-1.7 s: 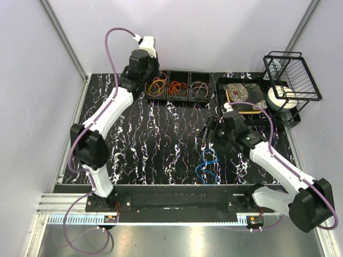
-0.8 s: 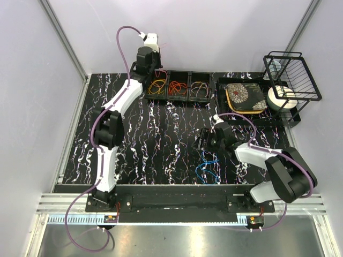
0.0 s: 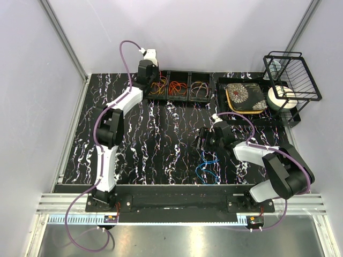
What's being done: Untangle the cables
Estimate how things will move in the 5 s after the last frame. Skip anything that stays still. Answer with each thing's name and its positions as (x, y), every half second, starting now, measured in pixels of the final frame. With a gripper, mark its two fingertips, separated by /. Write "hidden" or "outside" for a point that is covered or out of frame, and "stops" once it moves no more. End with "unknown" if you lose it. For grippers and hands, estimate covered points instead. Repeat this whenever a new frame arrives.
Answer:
robot's left gripper: (157, 73)/(157, 73) (155, 79)/(155, 79) (151, 82)/(151, 82) (156, 84)/(157, 84) (153, 82)/(162, 81) (147, 84)/(161, 81) (160, 112)/(174, 113) (173, 146)/(185, 153) (190, 164)/(200, 173) (198, 163)/(207, 171) (205, 166)/(205, 167)
robot's right gripper: (192, 144)/(202, 146) (192, 144)/(202, 146) (192, 144)/(202, 146) (192, 144)/(202, 146) (192, 144)/(202, 146) (191, 144)/(201, 146) (191, 144)/(201, 146) (191, 144)/(202, 146) (192, 143)/(202, 145) (198, 137)/(208, 142) (202, 136)/(211, 141)

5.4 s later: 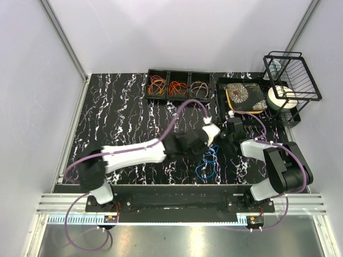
blue cable: (207, 162) (194, 126) (180, 128) (182, 127) (185, 128) (182, 132) (173, 159) (173, 154) (174, 151) (176, 149) (177, 121)
robot's left gripper: (203, 154)/(203, 154) (179, 119)/(179, 119) (169, 119)/(169, 119) (172, 118)/(172, 118) (174, 116)/(174, 116) (162, 89)/(162, 89) (155, 77)/(156, 77) (160, 127)/(171, 132) (169, 131)/(178, 137) (177, 134)/(179, 135) (175, 111)/(175, 111)
robot's right gripper: (201, 136)/(210, 141) (200, 137)/(209, 142) (197, 133)/(205, 136) (185, 136)/(192, 137) (185, 132)/(185, 132) (187, 144)/(187, 144) (188, 147)/(188, 147) (188, 137)/(188, 137) (187, 135)/(187, 135) (187, 135)/(187, 135) (187, 133)/(197, 133)

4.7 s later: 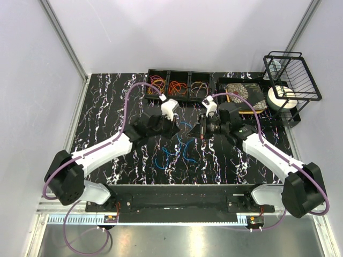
blue cable: (177, 148) (176, 100) (174, 81) (174, 69) (177, 65) (179, 62) (180, 76) (180, 79) (180, 82) stops
robot's left gripper: (179, 130)/(179, 130) (171, 87)/(171, 87) (169, 62)/(169, 62) (174, 52)/(174, 52) (171, 54)/(171, 54) (176, 44)/(176, 44) (175, 65)/(175, 65) (174, 70)/(174, 70) (169, 75)/(177, 73) (166, 71)/(177, 67) (143, 80)/(158, 76)
robot's right gripper: (187, 135)/(187, 135) (191, 136)/(202, 138) (192, 146)/(203, 148) (190, 144)/(200, 146) stops

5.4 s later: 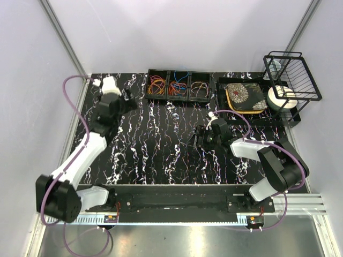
robot's left gripper: (117, 102)/(133, 98) (98, 131)/(116, 126) (103, 126)/(120, 123) (104, 125)/(122, 123) (104, 122)/(122, 121) stops
robot's right gripper: (188, 143)/(198, 145) (187, 143)/(198, 145) (187, 143)/(198, 145) (187, 143)/(198, 145) (187, 143)/(198, 145) (187, 143)/(198, 145) (188, 143)/(199, 145) (211, 113)/(228, 116) (241, 123)/(260, 127) (237, 124)/(254, 127) (239, 119)/(256, 122)

